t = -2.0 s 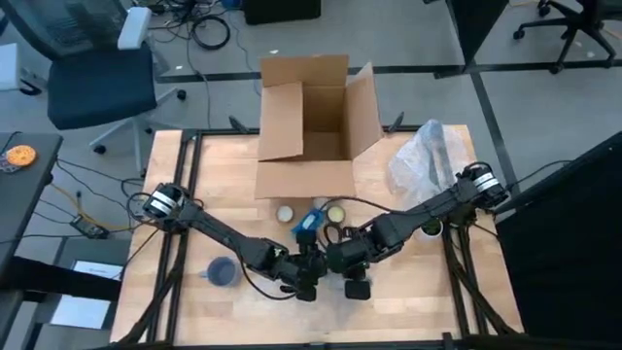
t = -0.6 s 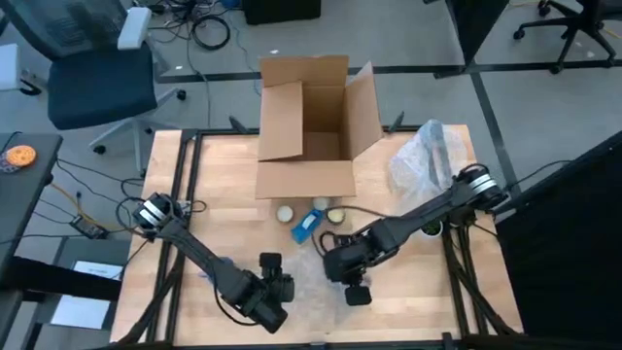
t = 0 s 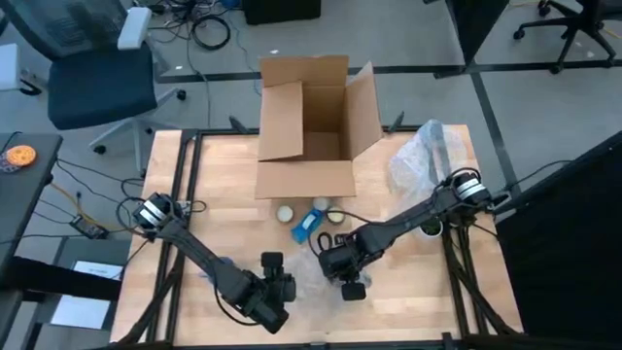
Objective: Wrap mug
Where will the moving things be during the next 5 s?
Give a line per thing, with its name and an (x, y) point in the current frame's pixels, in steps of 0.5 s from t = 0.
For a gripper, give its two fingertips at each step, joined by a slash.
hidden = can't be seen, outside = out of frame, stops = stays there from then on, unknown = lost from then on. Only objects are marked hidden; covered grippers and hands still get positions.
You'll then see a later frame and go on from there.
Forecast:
left gripper: (292, 288)/(292, 293) (299, 289)/(299, 294) (302, 290)/(302, 295) (304, 290)/(304, 295) (305, 290)/(305, 295) (307, 287)/(307, 293) (315, 284)/(315, 293) (326, 280)/(326, 293) stops

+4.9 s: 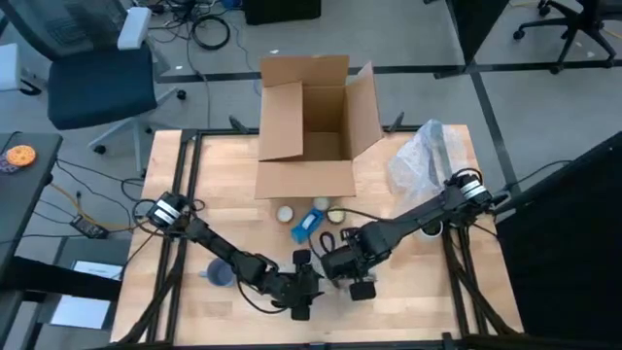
left gripper: (325, 277)/(325, 293) (324, 278)/(324, 294) (324, 279)/(324, 296) (327, 280)/(327, 297) (332, 280)/(332, 297) (336, 276)/(337, 293) (329, 276)/(328, 292) (310, 279)/(308, 295) (291, 282)/(288, 297) (294, 282)/(291, 295) (296, 283)/(294, 295)

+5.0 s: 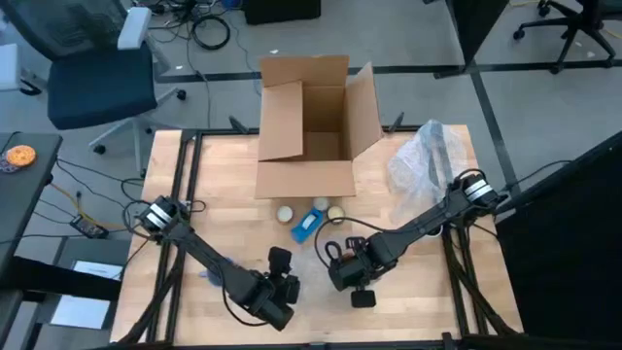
left gripper: (296, 283)/(294, 295) (297, 285)/(295, 295) (298, 275)/(298, 287) (297, 268)/(299, 279) (296, 260)/(300, 271) (294, 253)/(300, 263) (293, 256)/(295, 268) (277, 277)/(275, 289) (255, 300)/(256, 312) (246, 300)/(258, 311) (246, 301)/(257, 309)
right gripper: (339, 272)/(341, 286) (339, 272)/(341, 286) (336, 267)/(337, 282) (331, 262)/(330, 278) (326, 258)/(323, 274) (321, 253)/(316, 269) (322, 250)/(319, 257) (322, 244)/(321, 249) stops

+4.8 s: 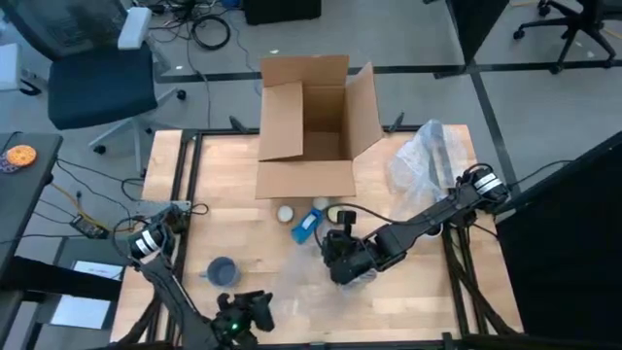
clear bubble wrap sheet: (323, 283) (322, 282) (323, 279) (329, 276) (339, 275) (348, 275) stops
left gripper: (240, 298)/(255, 309) (255, 305)/(261, 310) (277, 297)/(280, 300) (303, 282)/(305, 285) (325, 278)/(326, 281) (338, 269)/(339, 272) (344, 256)/(345, 259) (348, 256)/(349, 259) (349, 255)/(350, 258) (351, 254)/(352, 258) (335, 248)/(338, 260)
right gripper: (324, 244)/(322, 249) (324, 243)/(322, 248) (328, 238)/(327, 244) (340, 248)/(340, 256) (346, 261)/(347, 271) (347, 270)/(349, 282) (349, 273)/(351, 286) (350, 276)/(352, 290) (348, 272)/(349, 285) (346, 267)/(347, 280) (339, 261)/(340, 274)

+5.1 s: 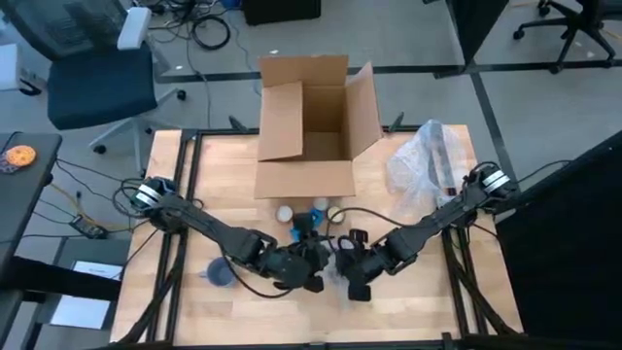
clear bubble wrap sheet: (352, 273) (353, 273) (356, 272) (359, 270) (361, 270) (364, 269) stops
dark mug with red interior: (357, 268) (358, 268) (360, 266) (363, 264) (365, 264) (367, 262) (367, 262) (367, 261) stops
left gripper: (331, 247)/(335, 261) (331, 244)/(336, 259) (329, 256)/(331, 271) (327, 267)/(327, 283) (347, 271)/(347, 285) (357, 269)/(358, 283) (351, 271)/(353, 285) (338, 273)/(337, 287) (325, 273)/(325, 288) (323, 277)/(322, 292) (321, 279)/(320, 294)
right gripper: (337, 260)/(338, 272) (341, 263)/(343, 275) (345, 262)/(346, 273) (348, 261)/(350, 271) (351, 261)/(353, 272) (350, 256)/(352, 267) (345, 250)/(347, 262) (350, 258)/(352, 269) stops

